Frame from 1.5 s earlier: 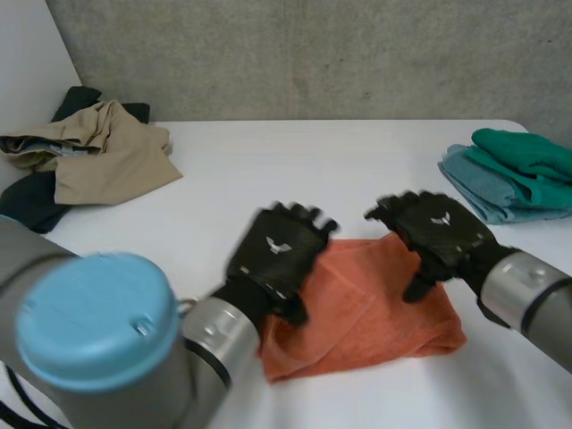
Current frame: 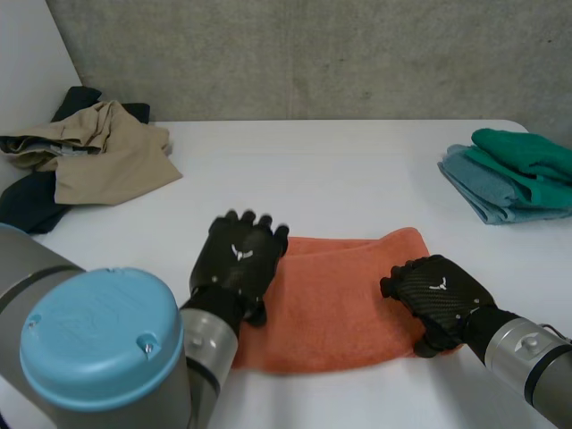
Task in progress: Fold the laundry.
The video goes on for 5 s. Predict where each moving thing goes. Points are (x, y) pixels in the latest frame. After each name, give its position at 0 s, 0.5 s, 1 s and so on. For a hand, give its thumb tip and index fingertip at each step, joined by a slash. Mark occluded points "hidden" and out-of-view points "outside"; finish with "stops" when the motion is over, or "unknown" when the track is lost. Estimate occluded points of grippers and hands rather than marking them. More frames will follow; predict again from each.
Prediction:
orange towel: (335, 301) (334, 298) (332, 296) (332, 294) (354, 299) (361, 304) (333, 308) (333, 312) (333, 312) (333, 312) (332, 306)
left black robot hand: (258, 322)/(282, 230) (250, 315)/(270, 239) (241, 308)/(257, 249) (230, 314)/(249, 263) (214, 313)/(240, 241) (189, 286)/(210, 208) (218, 246)/(237, 160) (264, 300)/(280, 222) (268, 338)/(281, 263) (249, 325)/(261, 243) (236, 318)/(247, 231)
right black robot hand: (420, 351)/(384, 291) (421, 348)/(385, 289) (421, 345)/(386, 287) (420, 346)/(389, 291) (452, 338)/(424, 292) (394, 317)/(369, 285) (332, 303)/(304, 241) (373, 324)/(343, 246) (378, 355)/(345, 281) (373, 376)/(329, 299) (368, 374)/(322, 303)

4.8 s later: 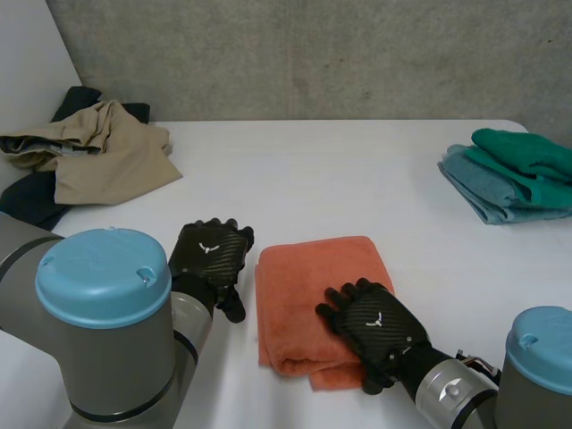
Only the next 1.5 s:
orange towel: (333, 312) (331, 297) (359, 215) (469, 140)
left black robot hand: (238, 317)/(248, 231) (234, 318)/(245, 231) (223, 310)/(231, 224) (215, 304)/(221, 220)
right black robot hand: (369, 389)/(319, 309) (366, 352)/(327, 295) (379, 238)/(351, 203) outside

